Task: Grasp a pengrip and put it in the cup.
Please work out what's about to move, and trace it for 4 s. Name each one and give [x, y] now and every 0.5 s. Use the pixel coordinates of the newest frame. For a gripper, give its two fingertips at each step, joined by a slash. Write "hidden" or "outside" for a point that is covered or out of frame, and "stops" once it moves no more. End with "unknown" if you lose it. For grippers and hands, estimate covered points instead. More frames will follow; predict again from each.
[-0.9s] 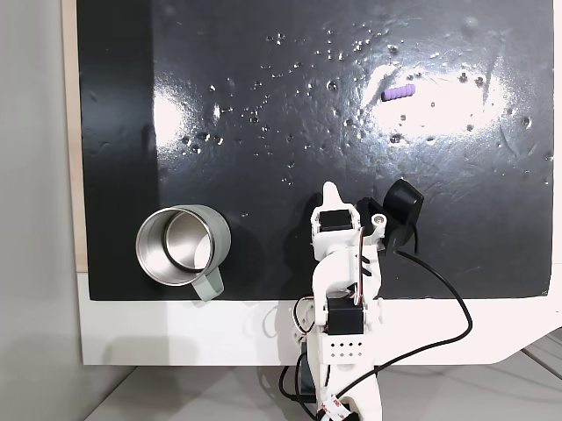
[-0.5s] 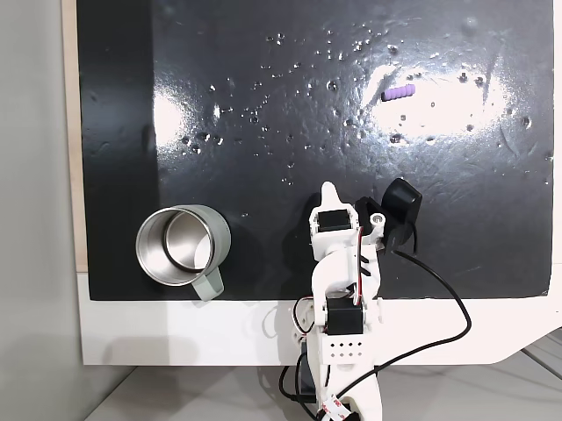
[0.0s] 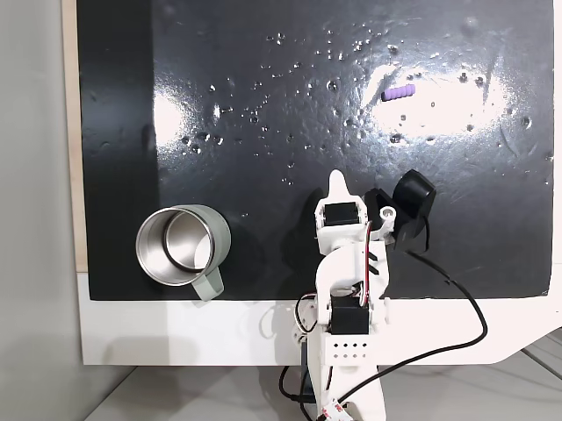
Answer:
purple pen grip: [398, 92] [398, 92] hidden hidden [399, 92] [390, 105] [379, 118] hidden hidden
gripper: [344, 171]/[344, 171] [367, 128]/[367, 128] [385, 109]/[386, 92] [409, 113]/[410, 91] [411, 102]/[411, 79] [406, 106]/[405, 101] [392, 121]/[392, 120] [293, 162]/[293, 161] [200, 228]/[199, 227]

